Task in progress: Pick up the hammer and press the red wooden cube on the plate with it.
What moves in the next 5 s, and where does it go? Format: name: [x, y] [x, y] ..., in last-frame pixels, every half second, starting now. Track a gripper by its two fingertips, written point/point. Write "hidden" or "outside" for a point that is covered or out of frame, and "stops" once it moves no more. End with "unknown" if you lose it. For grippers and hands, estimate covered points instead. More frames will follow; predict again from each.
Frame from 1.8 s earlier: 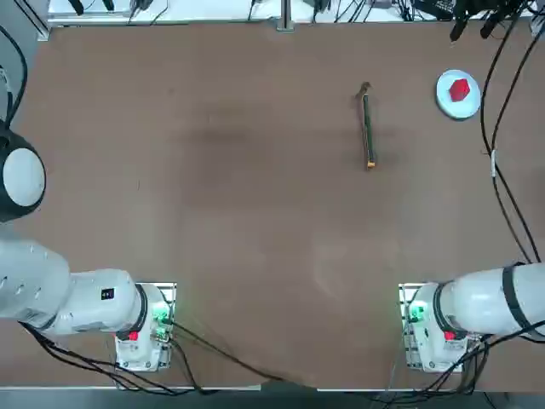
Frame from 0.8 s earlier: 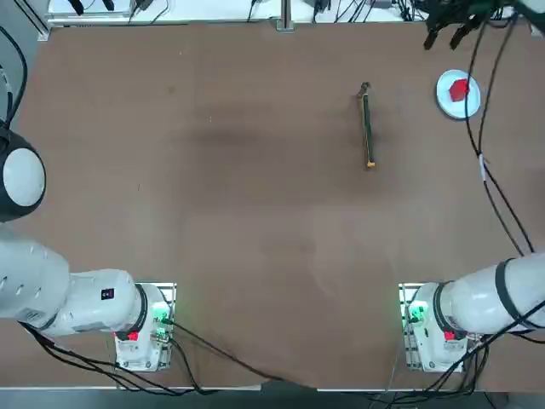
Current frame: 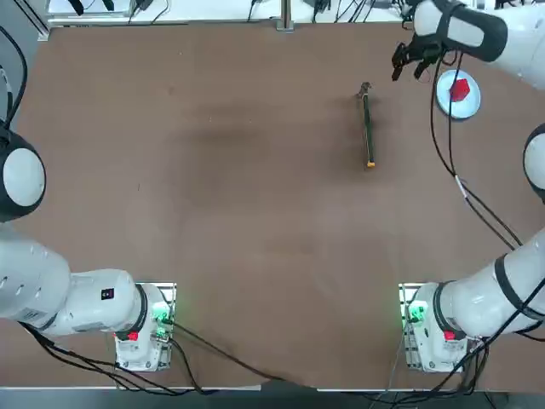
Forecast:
hammer with dark green handle: [367, 125] [367, 125] [367, 125] [367, 125] [367, 125] [367, 125] [368, 125] [374, 112] [416, 89] [456, 85] [475, 95]
right gripper: [394, 79]/[416, 78] [383, 90]/[405, 91] [370, 103]/[391, 106] [360, 112]/[380, 116] [359, 111]/[378, 114] [359, 111]/[376, 113] [362, 114]/[372, 115] [371, 101]/[380, 102] [411, 77]/[421, 78] [450, 73]/[460, 74] [468, 85]/[478, 85]

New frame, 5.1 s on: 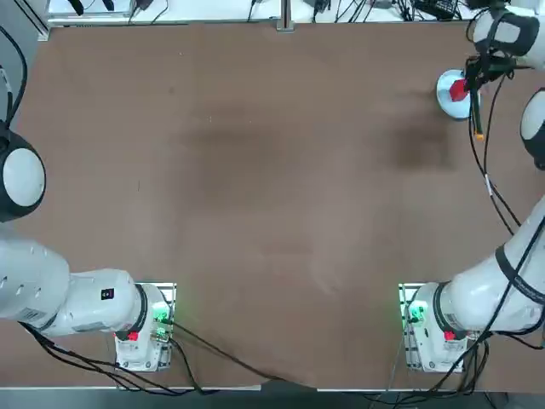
hammer with dark green handle: [475, 100] [471, 100] [475, 101] [474, 106] [478, 103] [475, 104] [472, 91] [431, 85] [389, 102] [374, 115] [366, 124]
right gripper: [468, 89]/[478, 89] [464, 90]/[474, 90] [468, 92]/[479, 91] [467, 96]/[478, 95] [470, 93]/[481, 92] [467, 94]/[477, 93] [463, 80]/[473, 79] [421, 75]/[432, 73] [381, 91]/[391, 89] [367, 104]/[376, 103] [359, 115]/[369, 114]

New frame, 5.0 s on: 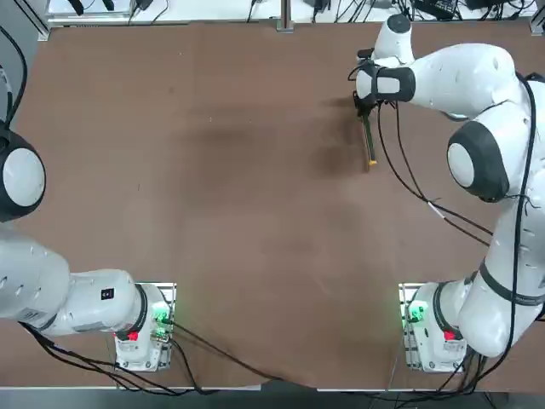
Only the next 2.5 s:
right gripper: [359, 115]/[369, 114] [356, 112]/[372, 111] [365, 92]/[386, 91] [392, 55]/[415, 55] [422, 28]/[448, 26] outside

